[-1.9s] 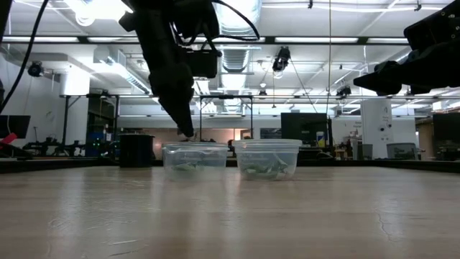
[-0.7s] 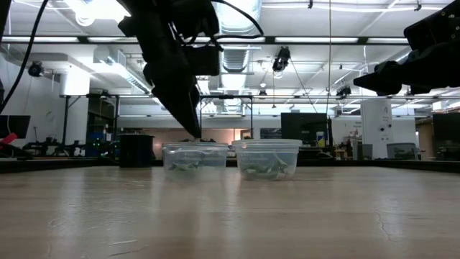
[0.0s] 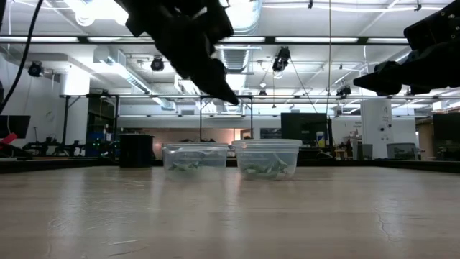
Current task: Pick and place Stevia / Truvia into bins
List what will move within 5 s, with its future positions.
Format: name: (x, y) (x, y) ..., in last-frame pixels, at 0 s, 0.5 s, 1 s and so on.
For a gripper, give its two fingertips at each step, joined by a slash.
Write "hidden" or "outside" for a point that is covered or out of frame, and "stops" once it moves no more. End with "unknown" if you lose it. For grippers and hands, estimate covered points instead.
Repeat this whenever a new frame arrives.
robot's left gripper: (236, 93)/(228, 83) (215, 68)/(206, 58) (175, 66)/(160, 56) (150, 51)/(133, 39) (137, 49)/(120, 36) (119, 42)/(100, 28) (124, 74)/(110, 67) (126, 86)/(114, 81) (127, 91)/(115, 87) stops

